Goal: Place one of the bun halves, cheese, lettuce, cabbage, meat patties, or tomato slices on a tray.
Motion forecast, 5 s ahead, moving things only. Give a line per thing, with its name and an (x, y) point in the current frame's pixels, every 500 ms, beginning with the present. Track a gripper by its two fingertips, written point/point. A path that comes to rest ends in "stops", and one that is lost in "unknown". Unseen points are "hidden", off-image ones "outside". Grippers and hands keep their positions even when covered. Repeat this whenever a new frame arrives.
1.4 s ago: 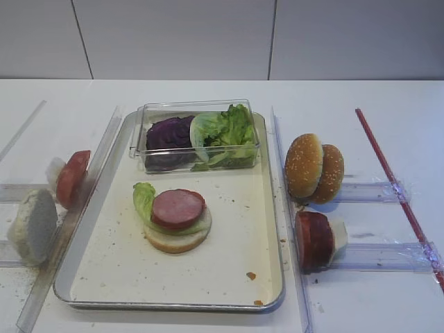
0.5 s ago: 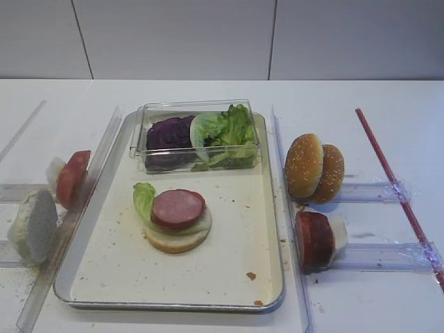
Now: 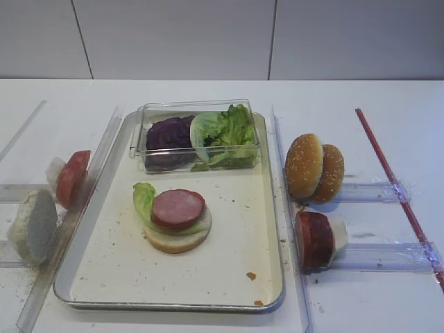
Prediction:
purple cabbage leaf: (169, 139) (169, 139) (169, 139) (169, 139) (169, 139) (169, 139) (166, 139) (165, 137) (165, 135) (169, 126) (171, 113)
robot's left gripper: outside outside outside (58, 75)/(95, 78) (138, 107)/(167, 112) (154, 122)/(181, 127) (161, 138)/(187, 144) (165, 140)/(178, 143) (171, 140)/(172, 141) (174, 125)/(175, 125) (173, 109)/(174, 109)

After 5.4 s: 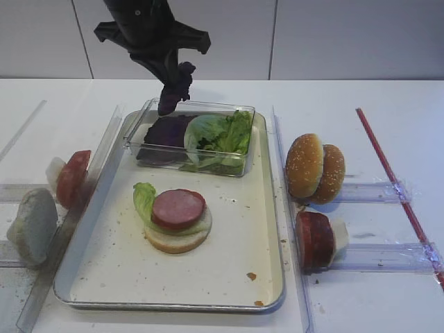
purple cabbage leaf: (176, 88) (158, 105) (150, 127) (157, 156) (164, 185) (168, 204) stops
robot's left gripper: (178, 85)/(179, 85) (168, 92)/(169, 93) (139, 129)/(140, 130) (151, 164)/(152, 164) (174, 199)/(176, 200) (174, 197)/(178, 199) (164, 193)/(193, 205) (170, 174)/(200, 184) (162, 165)/(193, 174) (85, 116)/(118, 120) outside/(31, 96)

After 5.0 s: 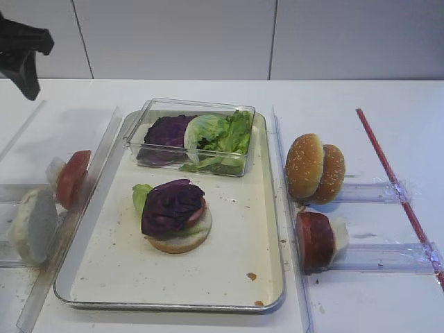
robot's left gripper: outside/(31, 96) outside/(1, 96) outside outside outside stops

